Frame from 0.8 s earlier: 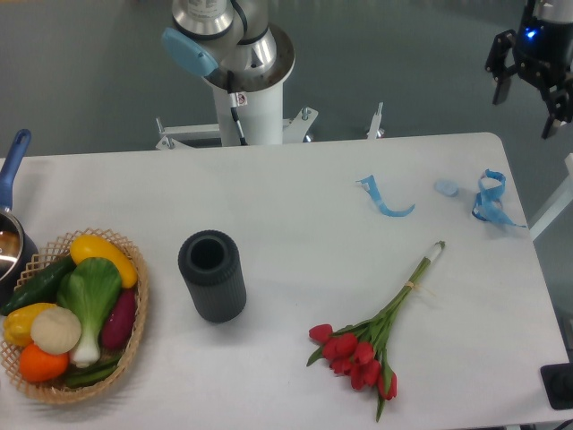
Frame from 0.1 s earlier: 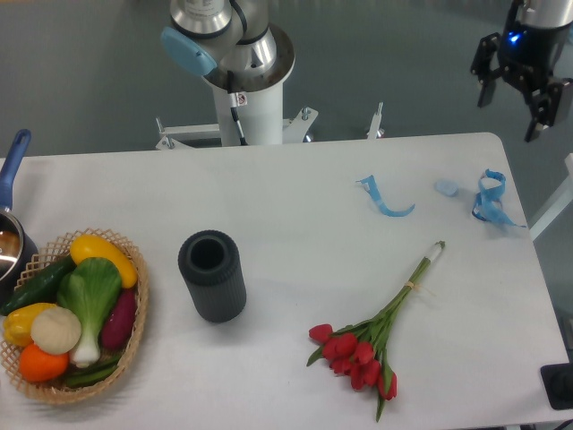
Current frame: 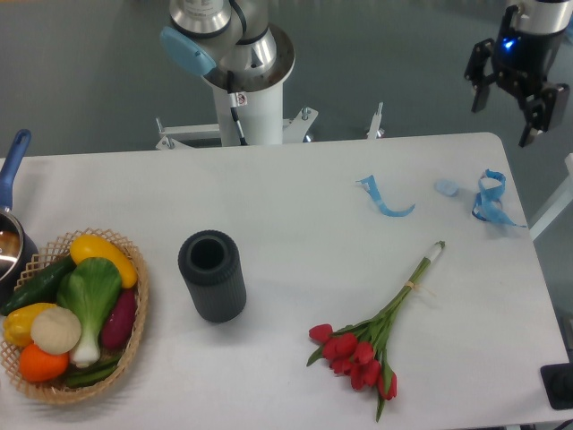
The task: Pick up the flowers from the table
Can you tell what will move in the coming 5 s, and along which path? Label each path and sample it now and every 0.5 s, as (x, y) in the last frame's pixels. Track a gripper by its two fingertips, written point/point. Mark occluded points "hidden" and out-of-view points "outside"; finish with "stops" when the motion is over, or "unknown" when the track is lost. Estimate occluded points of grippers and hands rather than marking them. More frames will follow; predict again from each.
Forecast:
bunch of red tulips: (372, 337) (372, 337) (372, 337) (372, 337) (372, 337) (372, 337) (372, 337) (375, 337) (375, 334) (361, 310) (354, 267)
gripper: (523, 140)/(479, 109) (500, 172)/(450, 143) (448, 257)/(403, 224) (435, 289)/(392, 257) (430, 305)/(390, 274) (415, 312)/(377, 282) (405, 314)/(383, 297) (399, 310)/(393, 306) (412, 303)/(405, 299) (385, 285)/(375, 281) (365, 252)/(355, 247)

